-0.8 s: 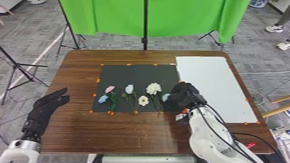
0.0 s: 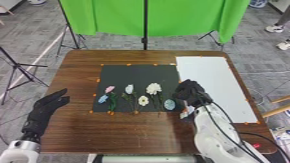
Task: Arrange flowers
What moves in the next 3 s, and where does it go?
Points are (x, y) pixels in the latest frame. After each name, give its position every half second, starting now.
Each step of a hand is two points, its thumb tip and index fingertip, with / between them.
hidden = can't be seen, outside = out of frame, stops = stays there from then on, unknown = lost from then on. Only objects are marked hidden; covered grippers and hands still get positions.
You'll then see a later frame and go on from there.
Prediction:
left robot hand: (69, 99)/(67, 90) (69, 98)/(67, 90) (69, 98)/(66, 90) (69, 98)/(67, 90) (69, 98)/(67, 90) (73, 89)/(71, 81) (77, 78)/(76, 70)
right robot hand: (173, 96)/(176, 91) (170, 94)/(180, 91) (164, 103)/(172, 106) (177, 88)/(182, 93) (191, 72)/(193, 80) (203, 67)/(201, 75) (216, 65)/(209, 72)

